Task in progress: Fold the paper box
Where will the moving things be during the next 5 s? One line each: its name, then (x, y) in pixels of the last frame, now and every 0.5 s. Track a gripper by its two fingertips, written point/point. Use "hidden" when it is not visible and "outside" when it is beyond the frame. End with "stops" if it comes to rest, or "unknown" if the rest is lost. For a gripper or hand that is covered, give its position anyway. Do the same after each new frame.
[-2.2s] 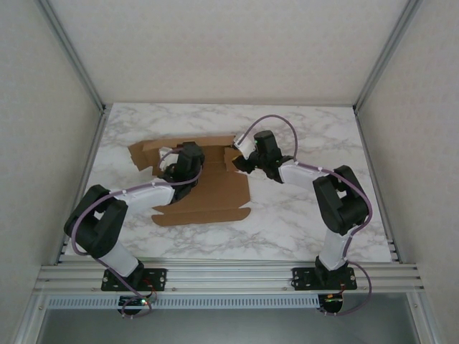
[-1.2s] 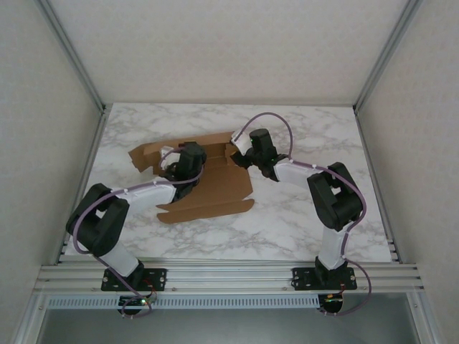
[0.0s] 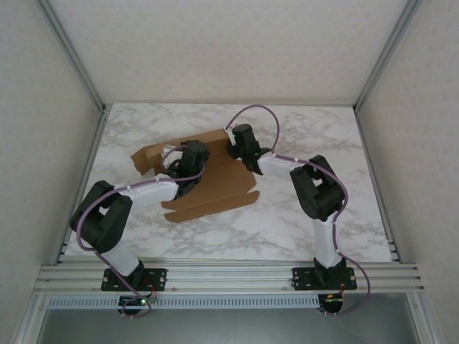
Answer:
brown cardboard box: (199, 174) (199, 173) (200, 173) (200, 173) (200, 173) (201, 173) (209, 171) (221, 168) stops
robot's left gripper: (194, 143)/(194, 143) (194, 142)/(194, 142) (195, 143)/(195, 143) (195, 143)/(195, 143) (196, 143)/(196, 143) (196, 143)/(196, 143) (198, 151)/(201, 140) (203, 157)/(214, 150) (184, 129)/(196, 124) (187, 136)/(196, 131) (194, 138)/(199, 134)
robot's right gripper: (233, 141)/(235, 140) (233, 138)/(235, 138) (229, 148)/(245, 142) (238, 147)/(254, 140) (231, 146)/(240, 141) (236, 140)/(238, 139) (247, 144)/(252, 142) (263, 147)/(269, 146) (264, 149)/(269, 148) (261, 151)/(266, 150) (260, 152)/(265, 151)

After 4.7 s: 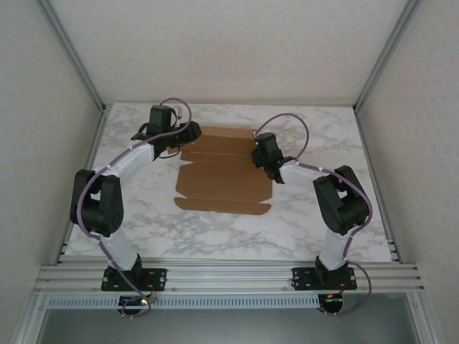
robot's left gripper: (190, 135)/(199, 130) (195, 135)/(198, 133) (197, 132)/(198, 132) (197, 137)/(197, 137) (199, 140)/(200, 137) (183, 143)/(190, 137) (179, 154)/(183, 152) (179, 150)/(184, 145) (181, 160)/(187, 156) (184, 158)/(190, 154) (192, 154)/(197, 150)
robot's right gripper: (260, 152)/(265, 150) (260, 152)/(265, 151) (257, 150)/(274, 146) (262, 151)/(274, 148) (265, 148)/(267, 148) (267, 147)/(268, 147) stops

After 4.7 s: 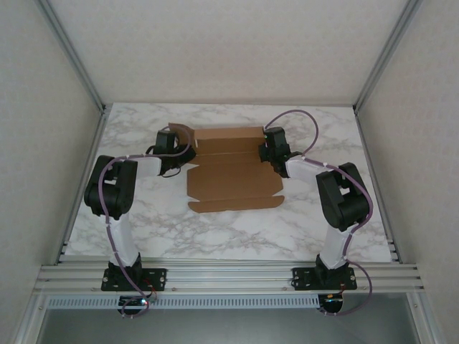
brown cardboard box: (229, 166) (230, 166) (230, 166) (230, 166) (229, 166) (228, 167) (228, 169) (231, 169) (232, 169) (234, 169) (238, 171)
robot's left gripper: (187, 157)/(193, 153) (195, 154)/(200, 150) (206, 158)/(210, 154) (205, 157)/(210, 153) (183, 146)/(190, 143) (136, 126)/(146, 120) (156, 145)/(164, 140) (172, 152)/(180, 148) (183, 156)/(192, 153) (185, 149)/(195, 148) (190, 154)/(200, 155)

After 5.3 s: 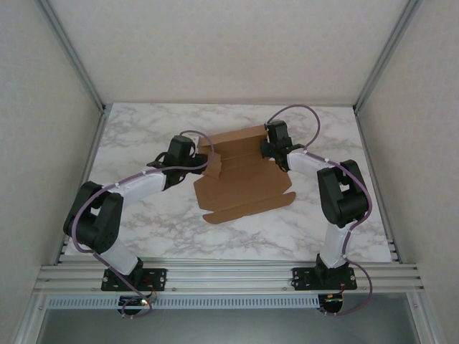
brown cardboard box: (241, 173) (236, 169) (230, 166) (229, 165) (231, 166) (231, 165) (230, 164) (229, 163) stops
robot's left gripper: (193, 157)/(204, 159) (197, 161)/(208, 163) (164, 136)/(176, 135) (152, 149)/(161, 145) (178, 150)/(187, 149) (185, 145)/(195, 146) (193, 145)/(203, 147) (196, 138)/(203, 140) (195, 139)/(201, 140) (195, 137)/(203, 140) (193, 136)/(197, 137)

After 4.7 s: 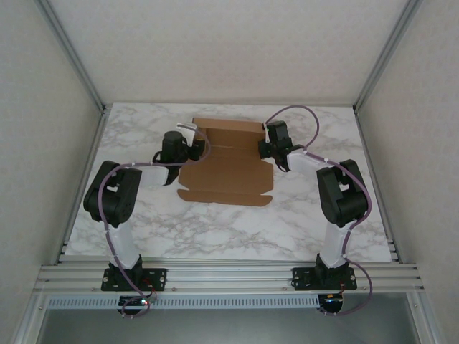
brown cardboard box: (228, 162) (225, 165) (223, 167) (220, 170) (221, 173) (222, 176) (223, 176) (223, 173) (222, 175) stops
robot's left gripper: (193, 138)/(202, 140) (193, 137)/(194, 137) (190, 142)/(191, 142) (187, 144)/(188, 144) (185, 150)/(190, 150) (181, 151)/(190, 151) (181, 153)/(191, 152) (179, 157)/(190, 155) (186, 151)/(188, 151) stops
robot's right gripper: (265, 145)/(266, 145) (264, 145)/(265, 145) (261, 148)/(262, 148) (257, 154)/(259, 154) (258, 154)/(259, 154) (258, 155)/(259, 154) (259, 154)/(260, 154) (261, 155)/(263, 155) (260, 156)/(261, 156) stops

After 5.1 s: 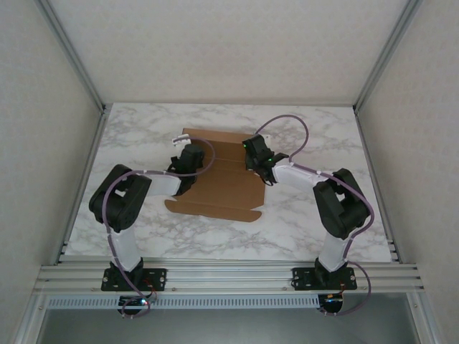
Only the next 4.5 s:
brown cardboard box: (218, 174) (223, 158) (216, 142) (213, 132) (213, 132) (214, 132) (212, 130) (212, 130) (221, 134) (231, 134)
robot's left gripper: (186, 151)/(187, 151) (185, 154)/(189, 153) (188, 155)/(197, 154) (187, 155)/(195, 154) (178, 112)/(185, 109) (188, 118)/(195, 117) (182, 119)/(189, 117) (164, 133)/(170, 131) (214, 170)/(221, 167) (183, 137)/(190, 134)
robot's right gripper: (257, 157)/(258, 157) (251, 157)/(261, 158) (250, 149)/(268, 149) (245, 144)/(245, 144) (235, 151)/(235, 151) (237, 156)/(237, 156) (238, 155)/(245, 156) (238, 136)/(250, 138) (244, 122)/(259, 125) (270, 131)/(286, 136)

